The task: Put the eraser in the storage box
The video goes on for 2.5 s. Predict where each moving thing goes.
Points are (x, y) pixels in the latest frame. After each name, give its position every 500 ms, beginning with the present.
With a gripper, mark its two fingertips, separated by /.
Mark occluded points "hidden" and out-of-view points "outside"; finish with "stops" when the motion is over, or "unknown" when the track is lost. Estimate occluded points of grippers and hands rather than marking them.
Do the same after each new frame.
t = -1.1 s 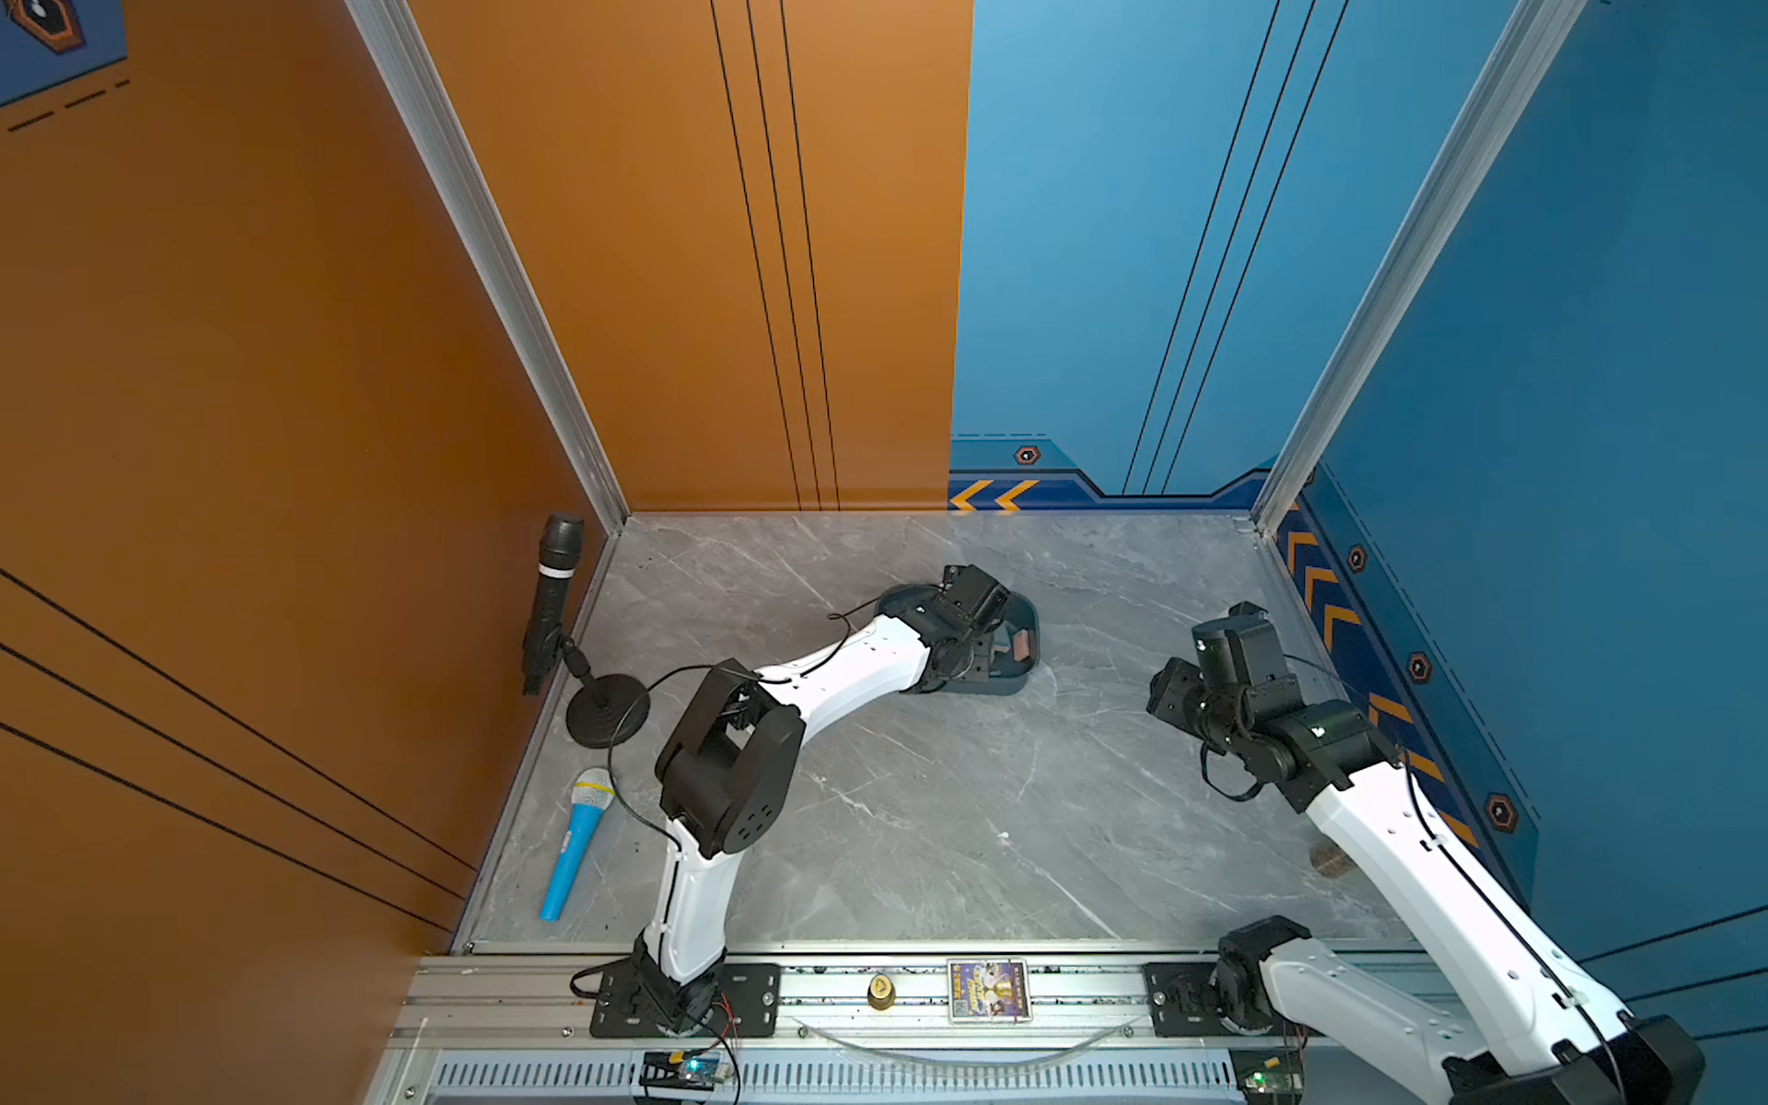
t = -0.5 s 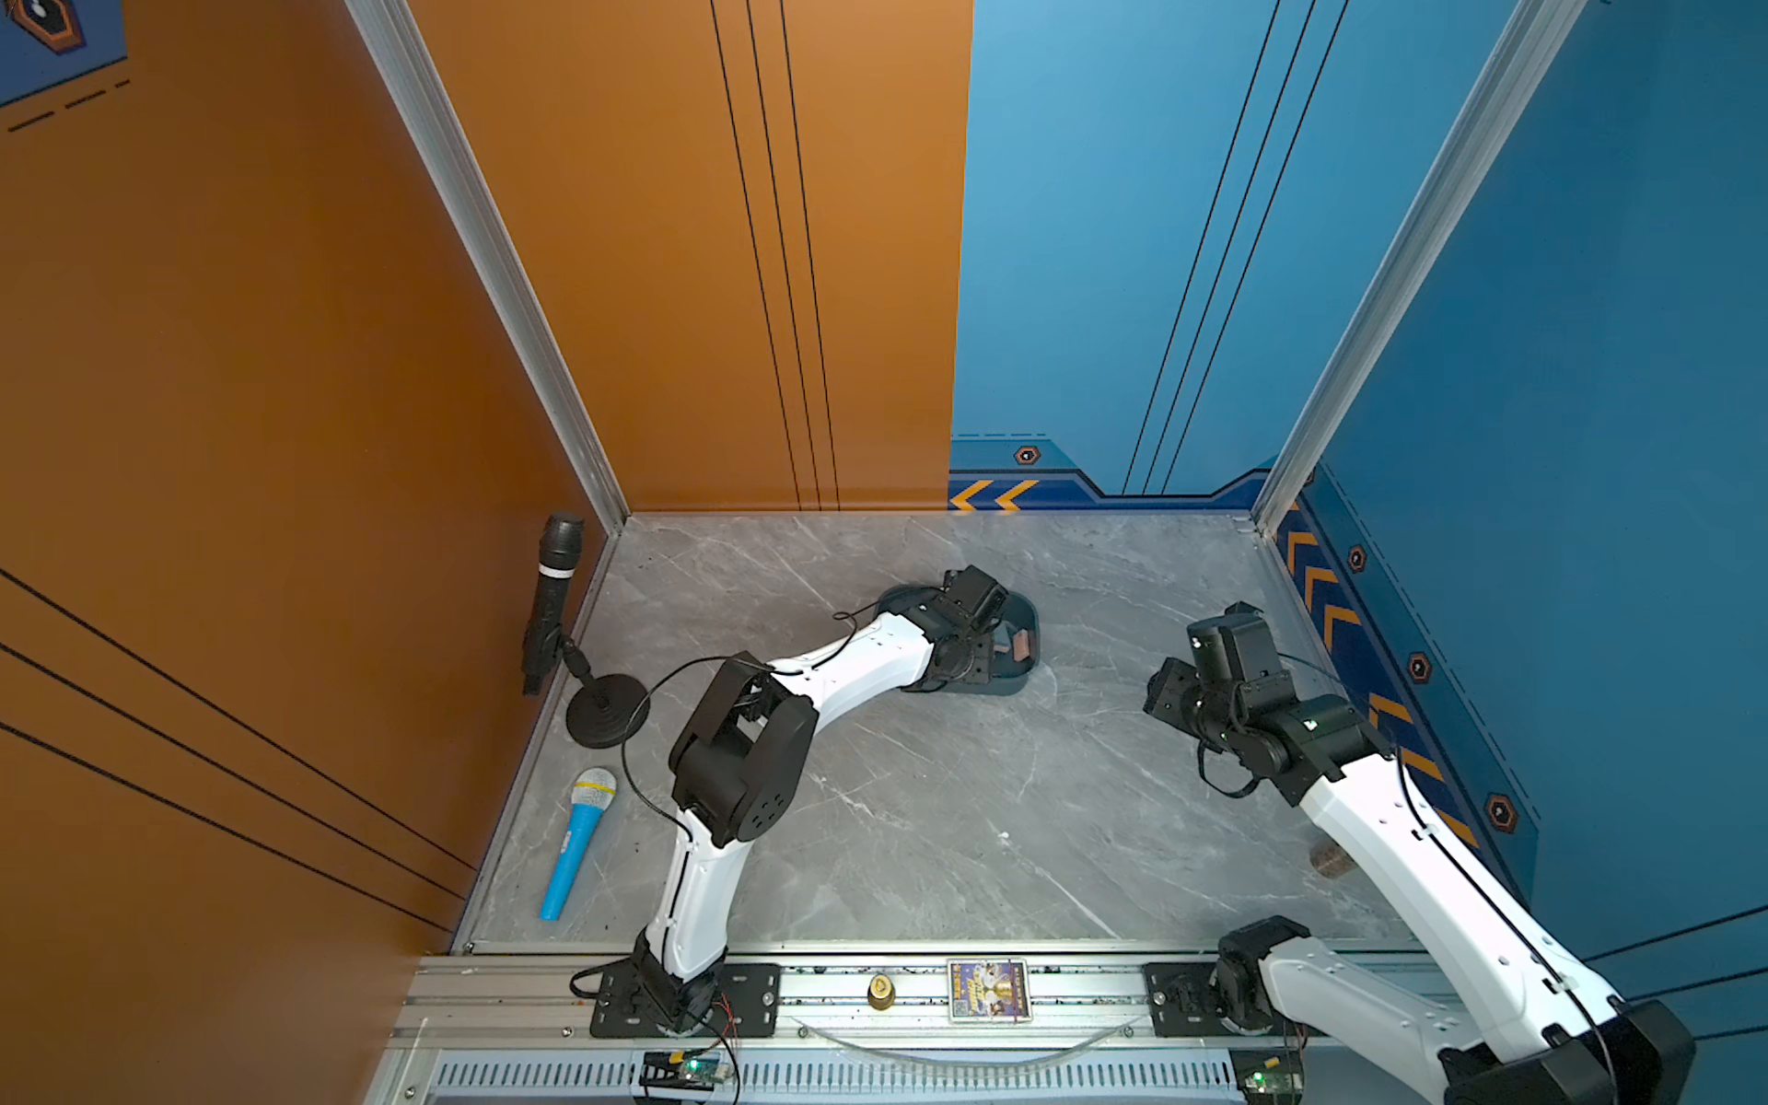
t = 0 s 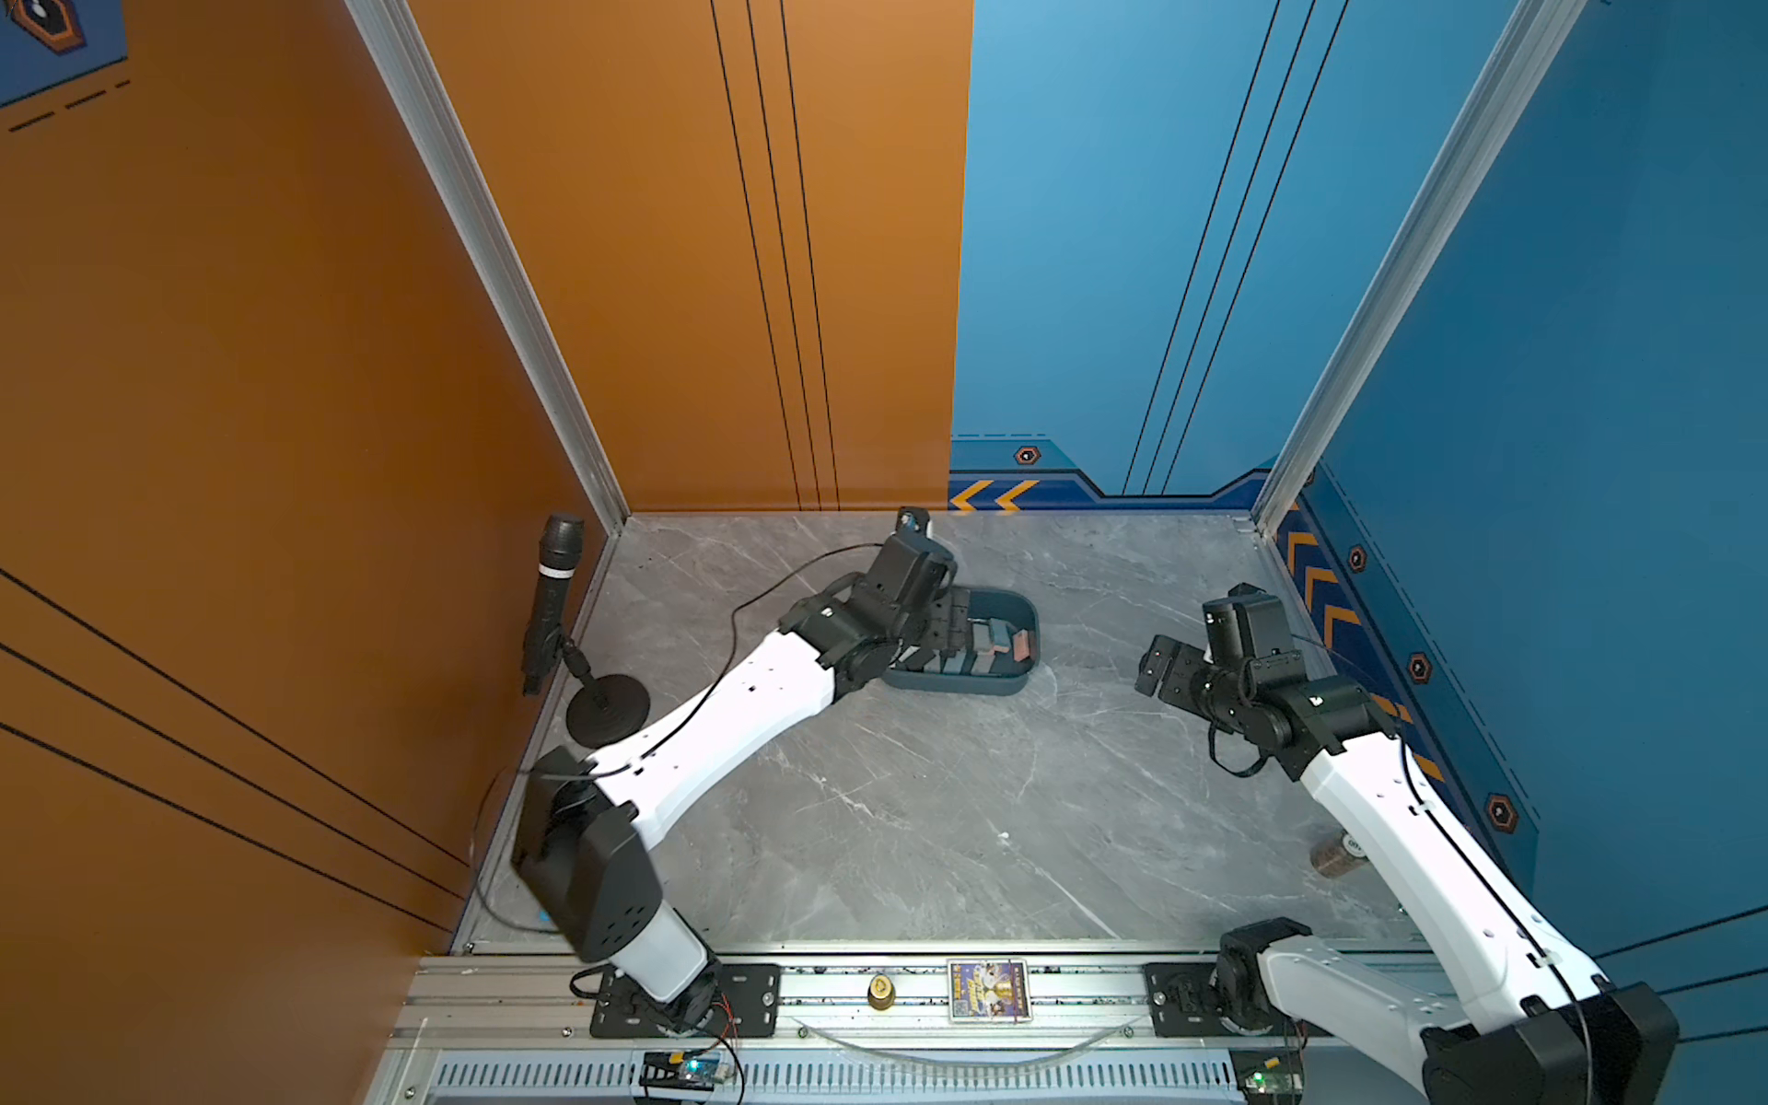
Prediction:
robot's left gripper: (891, 594)/(956, 602) (706, 649)/(781, 645) (656, 682)/(726, 670) (685, 689)/(751, 682) (678, 667)/(743, 659) (680, 670)/(745, 663)
robot's right gripper: (1144, 662)/(1217, 691) (1174, 644)/(1249, 669) (1188, 658)/(1264, 675) (1170, 659)/(1242, 670) (1153, 658)/(1221, 666) (1149, 656)/(1217, 663)

